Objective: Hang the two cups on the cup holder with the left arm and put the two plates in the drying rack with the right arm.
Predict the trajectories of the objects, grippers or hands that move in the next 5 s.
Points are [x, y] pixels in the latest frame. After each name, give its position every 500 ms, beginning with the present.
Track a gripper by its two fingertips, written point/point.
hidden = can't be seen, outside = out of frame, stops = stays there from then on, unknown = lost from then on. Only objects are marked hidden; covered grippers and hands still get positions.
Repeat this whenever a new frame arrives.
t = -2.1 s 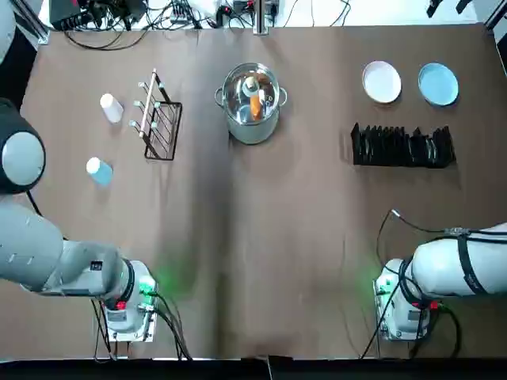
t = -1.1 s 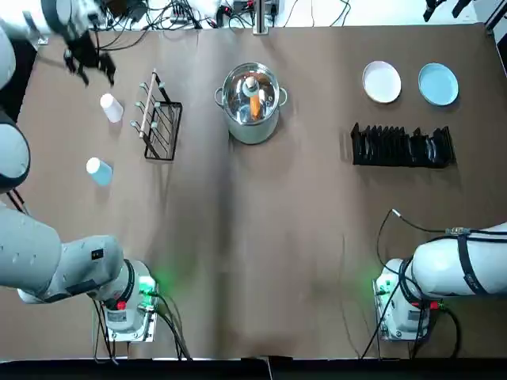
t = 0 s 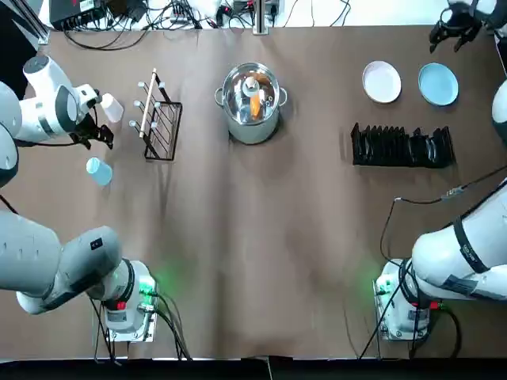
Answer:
light blue cup: [100, 171] [100, 171] [100, 171] [99, 168] [99, 163] [94, 120] [106, 90] [127, 88] [131, 94] [133, 97] [135, 101]
light blue plate: [438, 84] [438, 84] [438, 84] [438, 84] [438, 85] [438, 81] [444, 72] [455, 71] [461, 91] [458, 116] [446, 124]
left gripper: [89, 149]/[111, 149] [85, 156]/[107, 156] [89, 167]/[110, 166] [90, 167]/[109, 166] [90, 164]/[106, 162] [85, 121]/[104, 119] [97, 92]/[117, 89] [117, 90]/[136, 87] [122, 95]/[141, 92] [124, 98]/[143, 95] [125, 98]/[144, 95]
right gripper: [431, 52]/[455, 51] [447, 67]/[468, 66] [453, 85]/[470, 87] [453, 91]/[463, 91] [454, 93]/[459, 91] [456, 82]/[460, 80] [465, 63]/[468, 61] [474, 53]/[477, 51] [475, 66]/[478, 65] [467, 91]/[471, 90] [453, 99]/[457, 98]

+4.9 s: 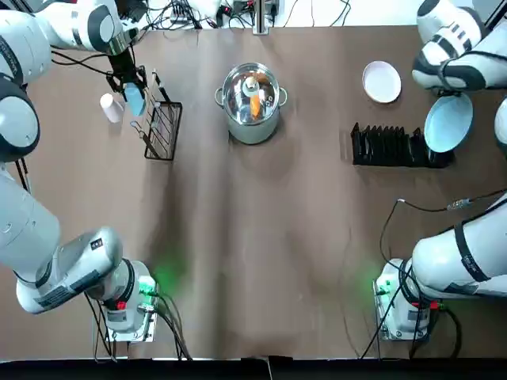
light blue cup: [134, 99] [140, 108] stops
white cup: [112, 108] [112, 108] [112, 108] [112, 108] [112, 108] [112, 108] [111, 108] [110, 104] [121, 87] [133, 70] [139, 69]
light blue plate: [448, 123] [441, 129] [433, 133] [437, 139] stops
white plate: [382, 82] [382, 82] [382, 82] [382, 82] [382, 82] [382, 82] [382, 82] [383, 82] [383, 79] [383, 77] [389, 71]
left gripper: [126, 101]/[144, 97] [121, 91]/[144, 87] [101, 75]/[124, 72] [92, 95]/[114, 95] [92, 104]/[113, 105] [95, 103]/[115, 104] [101, 104]/[120, 104] [101, 99]/[117, 99] [112, 84]/[128, 81] [123, 69]/[140, 62] [129, 68]/[145, 61]
right gripper: [455, 97]/[459, 96] [447, 104]/[451, 104] [438, 109]/[443, 108] [430, 111]/[441, 111] [424, 102]/[438, 104] [408, 83]/[421, 79] [398, 85]/[413, 85] [392, 91]/[402, 93] [394, 87]/[401, 88] [398, 83]/[402, 81] [408, 72]/[411, 70]

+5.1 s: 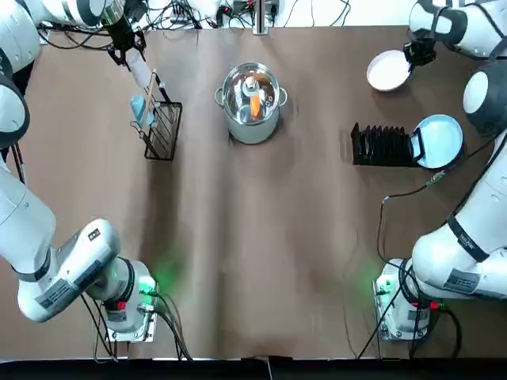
white cup: [139, 69] [140, 71] [141, 75] [146, 86] [149, 93] stops
white plate: [390, 70] [412, 78] [435, 86] [443, 97] [438, 109] [429, 120] [421, 128] [418, 133] [421, 139] stops
left gripper: [129, 69]/[146, 62] [131, 73]/[147, 64] [132, 77]/[148, 69] [131, 81]/[151, 71] [123, 71]/[146, 65] [109, 51]/[134, 53] [104, 34]/[130, 39] [98, 31]/[126, 34] [94, 38]/[123, 41] stops
right gripper: [410, 70]/[413, 68] [435, 69]/[438, 67] [456, 68]/[460, 66] [459, 72]/[463, 71] [449, 82]/[453, 81] [438, 94]/[442, 93] [430, 102]/[434, 101] [421, 106]/[429, 106] [409, 105]/[422, 104] [403, 82]/[417, 81] [396, 59]/[411, 57]

